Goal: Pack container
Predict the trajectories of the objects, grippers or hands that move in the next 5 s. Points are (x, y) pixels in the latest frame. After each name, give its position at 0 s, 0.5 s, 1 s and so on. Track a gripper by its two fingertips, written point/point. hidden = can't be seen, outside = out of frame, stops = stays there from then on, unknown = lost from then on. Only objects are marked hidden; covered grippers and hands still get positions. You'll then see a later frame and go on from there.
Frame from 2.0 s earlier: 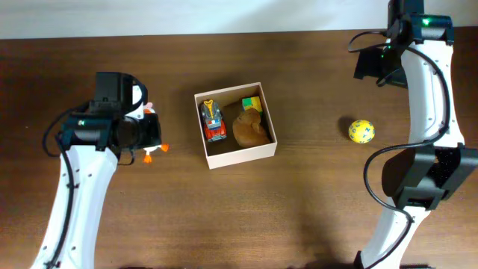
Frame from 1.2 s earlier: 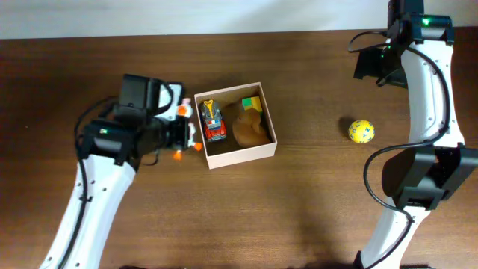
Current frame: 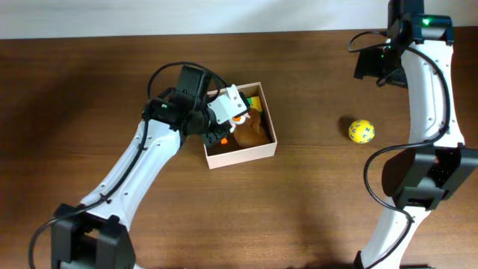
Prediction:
white toy duck with pink hat: (229, 126) (228, 133) (227, 138) stops
robot's left gripper: (225, 119)/(229, 128) (222, 129)/(227, 137) (215, 123)/(229, 148) (217, 81)/(238, 112) (135, 65)/(176, 65) (117, 68)/(157, 62) stops
robot's right gripper: (361, 77)/(400, 84) (361, 77)/(400, 84) (361, 77)/(400, 84) (361, 77)/(400, 84) (361, 77)/(400, 84) (361, 77)/(400, 84) (361, 81)/(399, 89) (355, 98)/(392, 104) (348, 119)/(382, 122) (348, 125)/(381, 131) (351, 124)/(372, 128)

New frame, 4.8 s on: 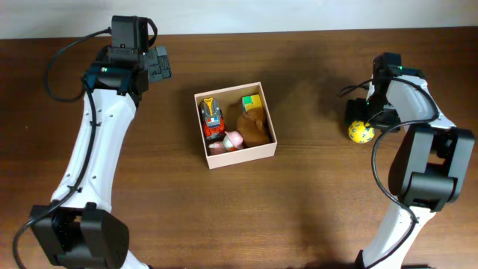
yellow ball with blue marks: (361, 132) (362, 133) (363, 135) (360, 136) (359, 136) (357, 104) hidden hidden hidden hidden (235, 108)
robot's right gripper: (349, 124)/(380, 130) (352, 124)/(367, 127) (342, 123)/(373, 130) (339, 137)/(371, 144) (347, 134)/(364, 138) (354, 103)/(367, 106) (279, 61)/(293, 58) (232, 85)/(244, 79) (228, 89)/(238, 84) (222, 93)/(236, 86) (217, 96)/(241, 84)

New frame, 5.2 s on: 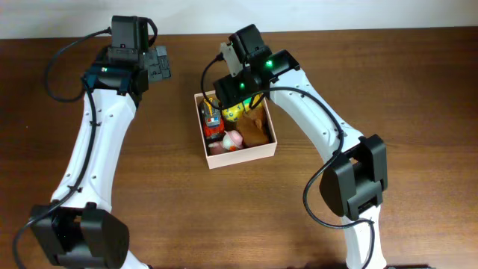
robot's right gripper: (218, 96)/(243, 84) (283, 46)/(318, 40) (302, 47)/(337, 43) (302, 46)/(337, 43) (302, 47)/(337, 43) (301, 23)/(337, 19) outside (377, 48)/(446, 21) (367, 143)/(427, 128) (342, 150)/(389, 140) (340, 158)/(385, 149)

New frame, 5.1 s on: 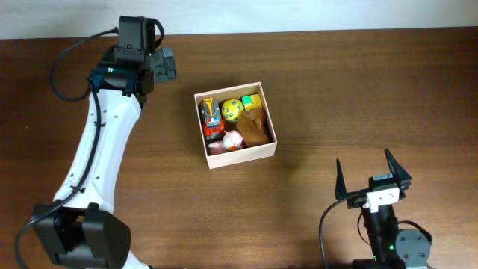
robot's left gripper: (122, 68)/(163, 62) (122, 68)/(163, 62) (122, 68)/(163, 62) (122, 68)/(163, 62) (122, 68)/(163, 62) (122, 68)/(163, 62) (122, 68)/(163, 62) (111, 64)/(155, 57) (34, 118)/(95, 100) (66, 163)/(116, 147) (92, 165)/(134, 152)
robot's right gripper: (339, 160)/(384, 150) (335, 161)/(378, 153) (332, 164)/(372, 156) (330, 168)/(369, 159) stops

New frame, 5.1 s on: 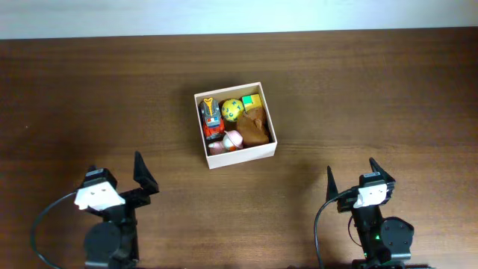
robot's left gripper: (95, 166)/(137, 153) (100, 170)/(142, 160) (107, 170)/(147, 162) (111, 169)/(150, 162) (116, 170)/(155, 165) (118, 173)/(157, 169) stops

